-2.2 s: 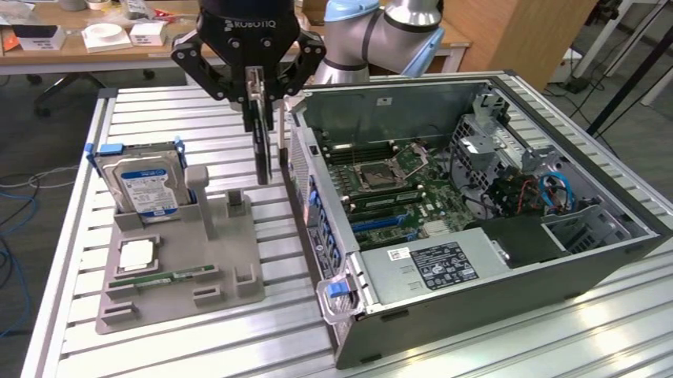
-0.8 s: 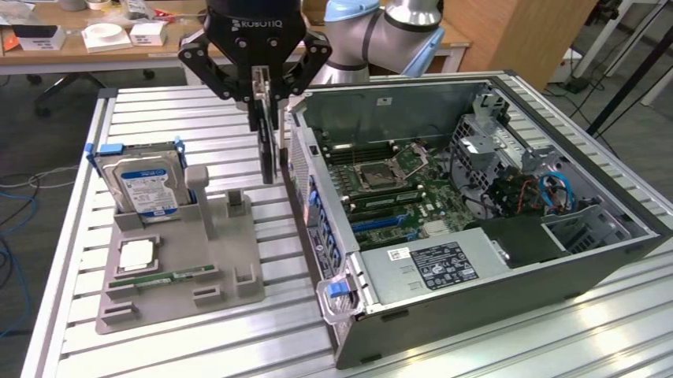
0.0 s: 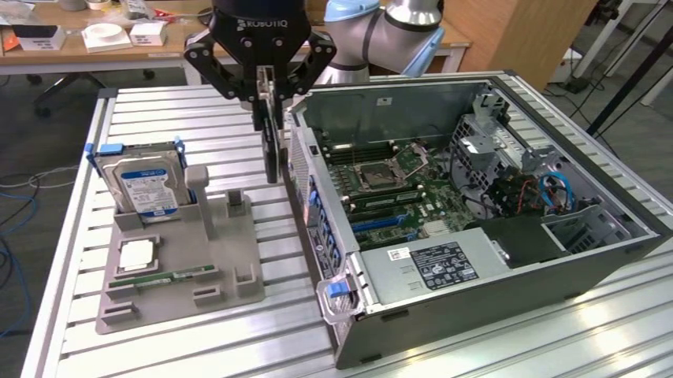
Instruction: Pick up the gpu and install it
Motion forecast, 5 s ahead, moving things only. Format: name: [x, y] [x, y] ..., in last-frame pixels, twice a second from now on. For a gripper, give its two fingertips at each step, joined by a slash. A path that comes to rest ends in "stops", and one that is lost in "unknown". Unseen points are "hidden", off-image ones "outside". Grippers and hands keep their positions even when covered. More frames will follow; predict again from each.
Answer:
graphics card (GPU): [269, 127] [272, 127] [277, 127] [283, 126] [292, 126] [295, 126] [296, 126] [296, 126] [300, 125] [305, 125] [310, 124]
gripper: [276, 128]/[261, 129] [278, 127]/[263, 129] [282, 127]/[267, 128] [289, 126]/[274, 127] [296, 126]/[282, 127] [300, 125]/[286, 126] [300, 125]/[286, 126] [300, 125]/[286, 126] [303, 125]/[288, 126] [310, 124]/[295, 125] [316, 124]/[301, 125]

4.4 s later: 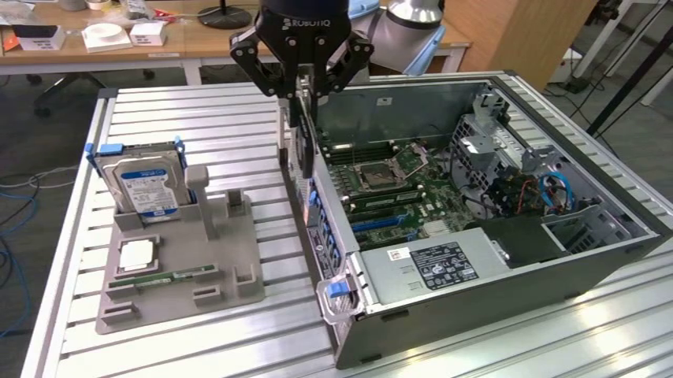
graphics card (GPU): [304, 125] [309, 124] [313, 124] [314, 124] [316, 124] [319, 123] [323, 123] [326, 122] [329, 122] [332, 122] [336, 122]
gripper: [309, 124]/[294, 125] [314, 124]/[300, 125] [318, 123]/[304, 124] [318, 123]/[304, 124] [320, 123]/[306, 124] [324, 123]/[310, 124] [327, 123]/[313, 124] [329, 122]/[315, 123] [333, 122]/[319, 123] [336, 122]/[323, 123] [340, 121]/[326, 122]

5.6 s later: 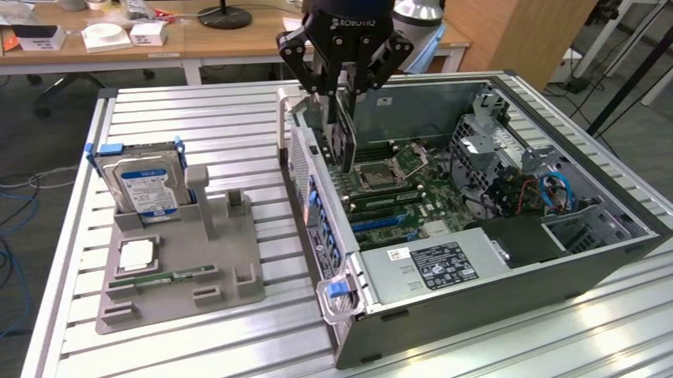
graphics card (GPU): [340, 122] [343, 121] [347, 121] [350, 121] [353, 120] [357, 120] [361, 119] [366, 119] [370, 119] [374, 118] [377, 118]
gripper: [344, 121]/[330, 122] [347, 120]/[334, 122] [351, 120]/[337, 121] [354, 120]/[341, 121] [358, 119]/[345, 120] [363, 119]/[350, 120] [368, 119]/[355, 120] [372, 118]/[359, 119] [376, 118]/[363, 119] [380, 117]/[367, 118] [384, 117]/[371, 118]

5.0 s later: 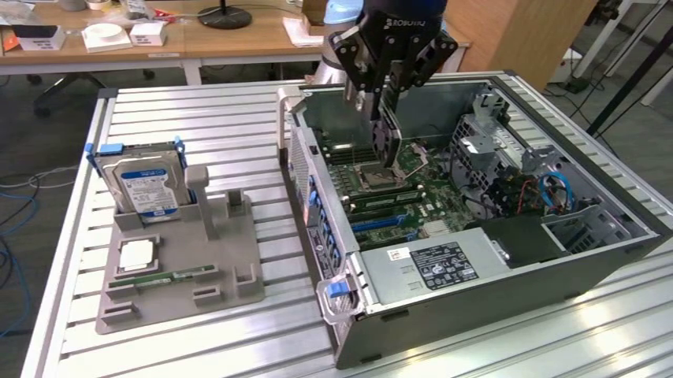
graphics card (GPU): [377, 118] [382, 118] [385, 117] [389, 117] [391, 117] [395, 116] [398, 116] [402, 116] [406, 115] [411, 114] [415, 114]
gripper: [384, 117]/[371, 118] [388, 117]/[375, 118] [391, 116]/[379, 117] [394, 116]/[382, 117] [398, 116]/[385, 117] [401, 115]/[389, 116] [405, 115]/[393, 116] [410, 114]/[398, 115] [414, 114]/[403, 115] [419, 114]/[407, 115] [424, 113]/[412, 114]

